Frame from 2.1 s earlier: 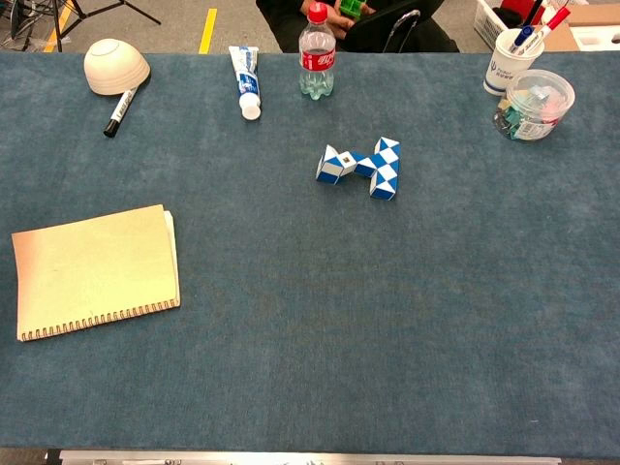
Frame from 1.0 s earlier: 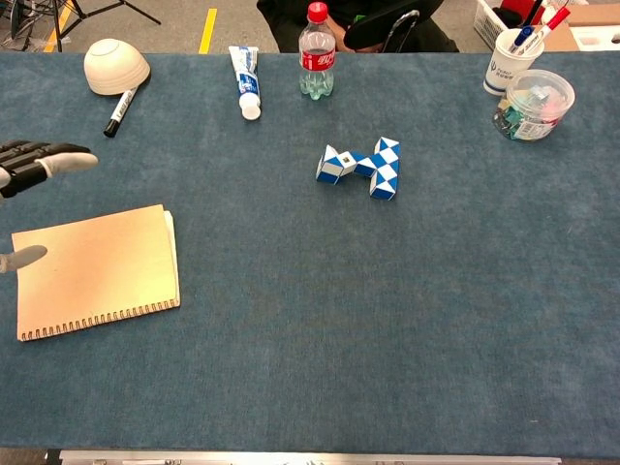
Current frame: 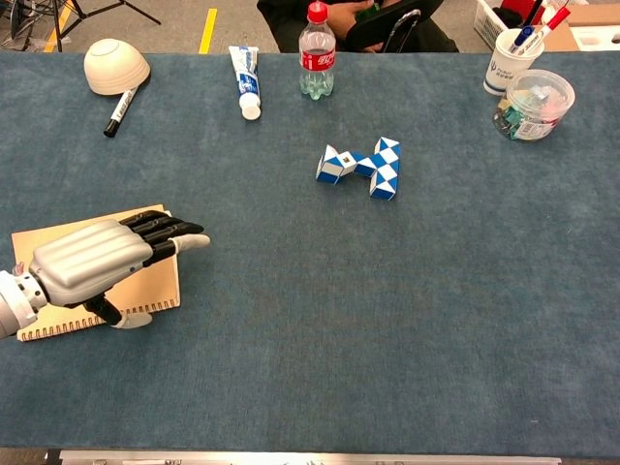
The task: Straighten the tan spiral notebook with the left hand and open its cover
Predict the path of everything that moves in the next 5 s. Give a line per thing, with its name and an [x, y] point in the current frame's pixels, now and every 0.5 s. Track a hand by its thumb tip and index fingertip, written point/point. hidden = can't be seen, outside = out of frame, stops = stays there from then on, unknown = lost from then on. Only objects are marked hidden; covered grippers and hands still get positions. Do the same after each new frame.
tan spiral notebook: [95, 271] [94, 269] [93, 266] [85, 249] [80, 239] [77, 233] [77, 233] [81, 237] [106, 242] [136, 243] [142, 243]
left robot hand: [150, 318]/[208, 240] [144, 312]/[207, 240] [149, 308]/[207, 236] [154, 272]/[201, 198] [142, 236]/[181, 160] [122, 202]/[153, 124] [24, 227]/[29, 163] [12, 272]/[15, 225] [37, 295]/[38, 257] [51, 287]/[59, 249] [20, 249]/[41, 198]

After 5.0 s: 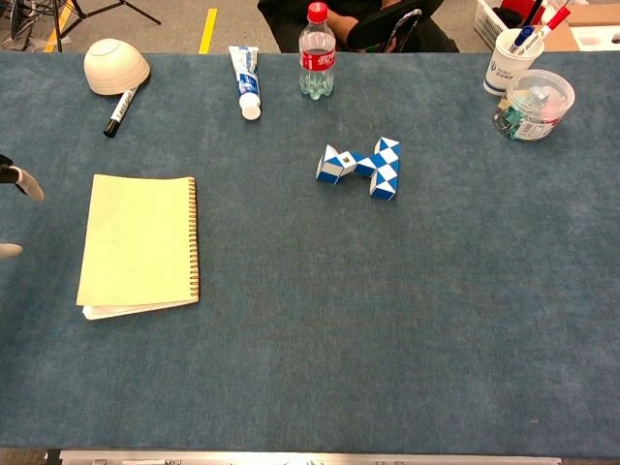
tan spiral notebook: [142, 243] [142, 243] [143, 245] [145, 246] [151, 239] [152, 238] [152, 238] [152, 238] [162, 233] [174, 225] [177, 222]
left robot hand: [20, 249]/[41, 198] [52, 246]/[108, 192] [69, 283]/[129, 241] [73, 288]/[133, 244] [96, 265]/[157, 206] [81, 266]/[140, 199] [79, 276]/[137, 209] [96, 290]/[151, 224] [114, 285]/[173, 219] [133, 274]/[185, 225] [138, 261]/[176, 241]

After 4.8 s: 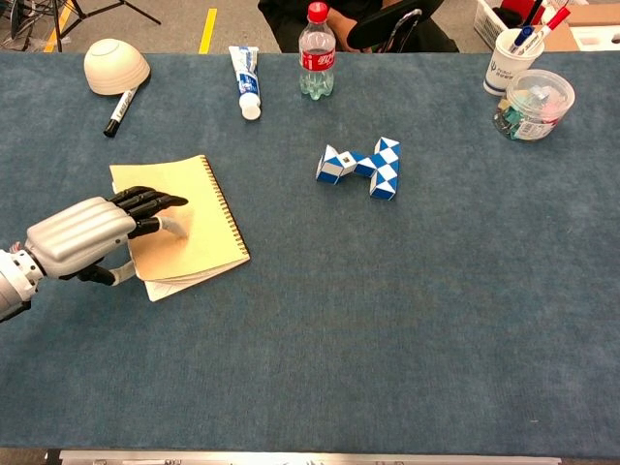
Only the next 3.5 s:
tan spiral notebook: [178, 222] [176, 223] [133, 213] [119, 213] [126, 226] [150, 250] [155, 256] [155, 256]
left robot hand: [138, 264]/[185, 234] [138, 256]/[163, 250] [69, 226]/[93, 223] [79, 221]/[94, 227] [124, 254]/[138, 259] [162, 283]/[213, 256] [145, 240]/[199, 184] outside

